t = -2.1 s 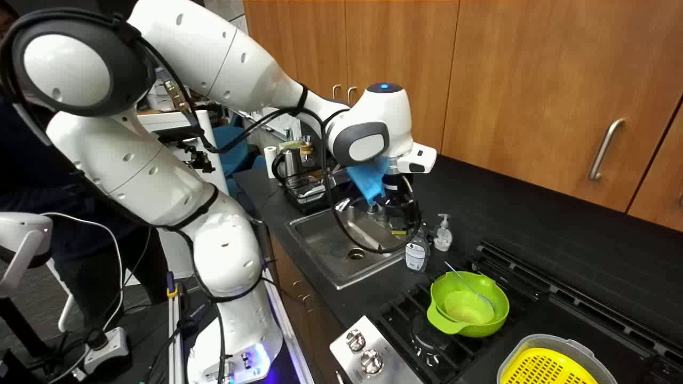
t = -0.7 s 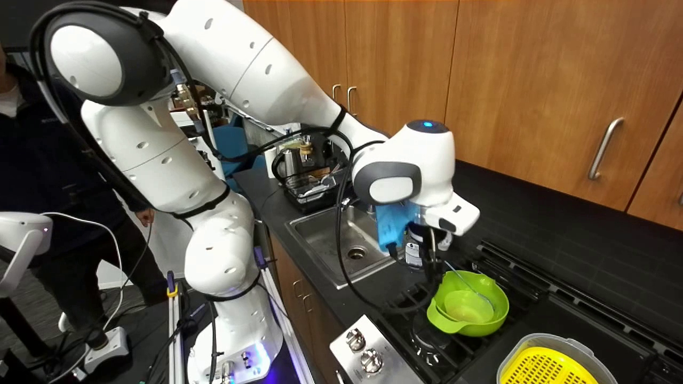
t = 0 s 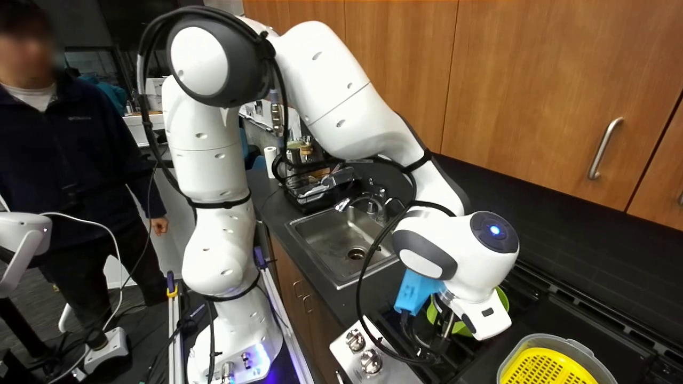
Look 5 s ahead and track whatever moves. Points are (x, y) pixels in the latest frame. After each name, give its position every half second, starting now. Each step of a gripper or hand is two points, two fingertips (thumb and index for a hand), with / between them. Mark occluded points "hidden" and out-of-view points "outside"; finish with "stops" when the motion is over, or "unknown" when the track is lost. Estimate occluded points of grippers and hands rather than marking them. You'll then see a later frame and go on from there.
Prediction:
grey bowl with yellow strainer: (556, 378) (556, 378) (556, 378) (556, 378) (556, 378) (556, 378) (556, 378) (569, 379) (584, 381) (596, 382) (597, 381)
white VR controller: hidden hidden hidden hidden hidden hidden (38, 177) (49, 177) (60, 176) (71, 175) (86, 167)
hand on the left: outside outside outside outside outside outside (37, 175)/(53, 187) (48, 174)/(64, 186) (59, 173)/(75, 184) (71, 171)/(87, 182) (86, 165)/(102, 174)
gripper: (434, 344)/(441, 309) (438, 362)/(455, 329) (460, 372)/(487, 342) (467, 375)/(496, 348) (462, 383)/(494, 361) outside/(522, 372) outside outside outside outside outside

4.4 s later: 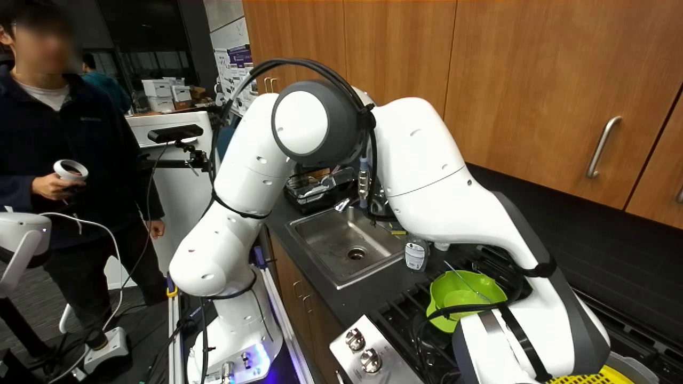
grey bowl with yellow strainer: (596, 382) (597, 381) (599, 381) (596, 376) (582, 362) (562, 348) (542, 340) (539, 336) (561, 334) (569, 336) (571, 326)
blue spatula: (471, 288) hidden hidden hidden hidden hidden hidden (441, 287) (459, 295) (466, 303) (466, 304)
white VR controller: (68, 176) (83, 169) (98, 162) (108, 157) (110, 160) (114, 164) (120, 169) (117, 172) (116, 179) (124, 185) (133, 182)
hand on the left: (68, 173)/(84, 183) (83, 166)/(99, 175) (98, 159)/(114, 167) (108, 155)/(125, 163) (111, 159)/(129, 165) (115, 162)/(131, 169) (119, 167)/(133, 175) (116, 171)/(132, 178) (117, 178)/(133, 185) (125, 185)/(141, 190) (134, 183)/(148, 188)
hand on the right: (152, 229)/(156, 238) (152, 229)/(156, 237) (152, 228)/(156, 236) (151, 227)/(156, 235) (149, 225)/(154, 232) (148, 222)/(153, 230) (148, 219)/(152, 228) stops
gripper: outside outside outside outside (519, 383)/(526, 378) (517, 377)/(521, 371) (502, 370)/(505, 363) (509, 360)/(512, 354) (519, 361)/(523, 355) (525, 352)/(530, 347) (530, 345)/(535, 339)

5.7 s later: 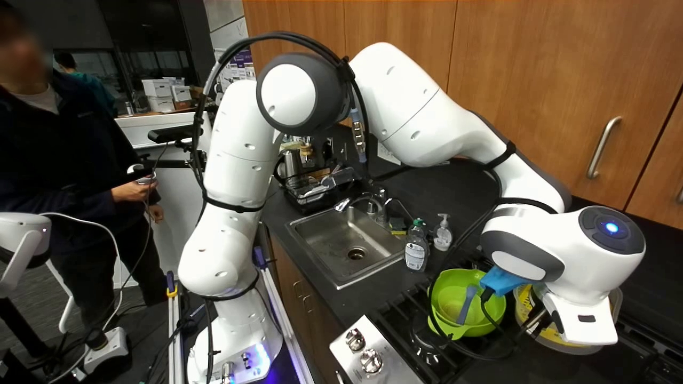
grey bowl with yellow strainer: (568, 311) (567, 305) (564, 329) (563, 349) stops
white VR controller: (140, 178) (146, 177) (146, 177) (144, 178) (124, 184) (87, 191) (85, 192) (74, 193) (72, 192) (79, 193) (79, 187)
hand on the left: (141, 180)/(155, 186) (147, 179)/(162, 183) (147, 179)/(163, 182) (145, 180)/(161, 184) (124, 185)/(140, 191) (87, 192)/(107, 200) (84, 193)/(103, 201) (71, 194)/(84, 203) (69, 193)/(78, 203) (75, 194)/(84, 205) (74, 189)/(87, 199)
hand on the right: (150, 214)/(156, 223) (150, 214)/(155, 223) (150, 214)/(155, 223) (151, 215)/(156, 223) (152, 217)/(159, 225) (154, 221)/(160, 230) (165, 221)/(170, 229) (182, 222)/(188, 230) (194, 221)/(199, 229) stops
gripper: (530, 329)/(534, 324) (531, 325)/(535, 319) (532, 318)/(535, 312) (530, 321)/(544, 301) (531, 327)/(552, 299) (545, 383)/(584, 361) outside outside outside outside outside

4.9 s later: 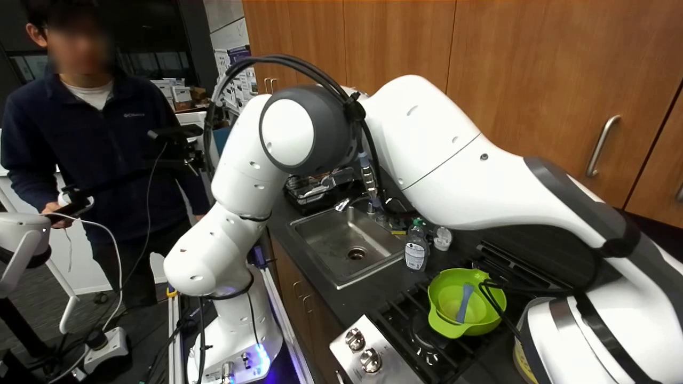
white VR controller: (72, 203) (99, 150) (99, 161) (97, 176) (101, 183) (106, 187) (110, 191) (108, 194) (104, 196) (101, 197) (98, 194)
hand on the left: (64, 206)/(75, 217) (100, 149)/(117, 154) (99, 159)/(112, 167) (96, 174)/(106, 183) (99, 181)/(110, 190) (105, 186)/(116, 195) (110, 190)/(122, 200) (107, 193)/(118, 203) (103, 195)/(113, 206) (99, 196)/(109, 208) (97, 193)/(106, 203)

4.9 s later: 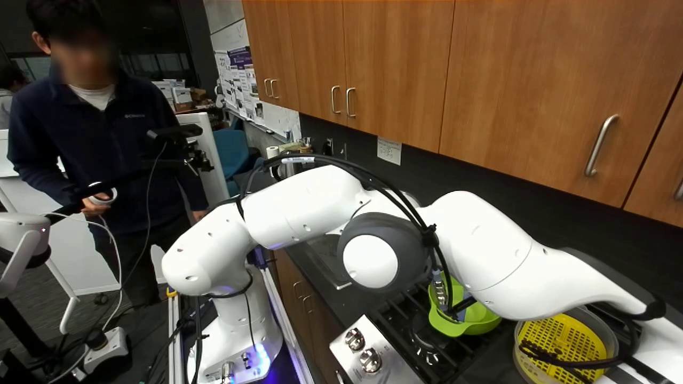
white VR controller: (101, 196) (76, 177) (73, 169) (74, 157) (75, 140) (80, 131) (74, 117) (66, 101) (69, 76) (107, 86) (112, 89)
hand on the left: (100, 195)/(110, 206) (76, 176)/(84, 188) (73, 167)/(83, 179) (73, 154)/(84, 165) (74, 137)/(85, 147) (78, 129)/(89, 138) (72, 114)/(84, 122) (63, 96)/(76, 102) (67, 71)/(80, 76) (108, 83)/(125, 86) (115, 88)/(130, 94)

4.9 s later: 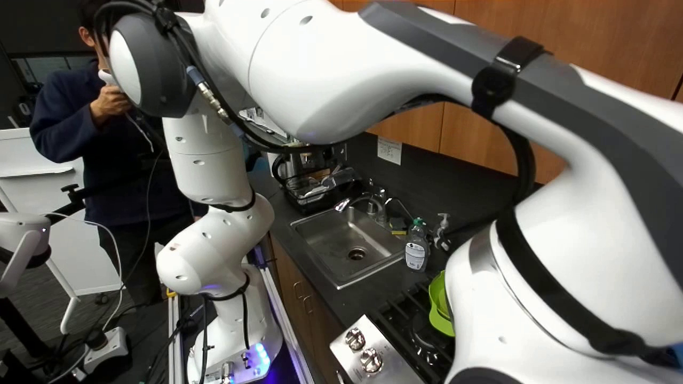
white VR controller: (111, 86) (115, 95) (115, 110) (115, 124) (106, 130) (96, 130) (106, 124) (114, 121) (105, 130) (103, 135) (104, 147)
hand on the left: (113, 85)/(128, 91) (119, 96)/(134, 103) (117, 110)/(134, 117) (115, 123)/(133, 131) (108, 129)/(130, 134) (98, 128)/(120, 133) (107, 122)/(130, 128) (115, 119)/(138, 124) (107, 128)/(130, 133) (104, 133)/(128, 138) (104, 145)/(126, 153)
gripper: outside outside (652, 332)/(656, 332) (661, 345)/(665, 346) outside outside outside outside outside outside outside

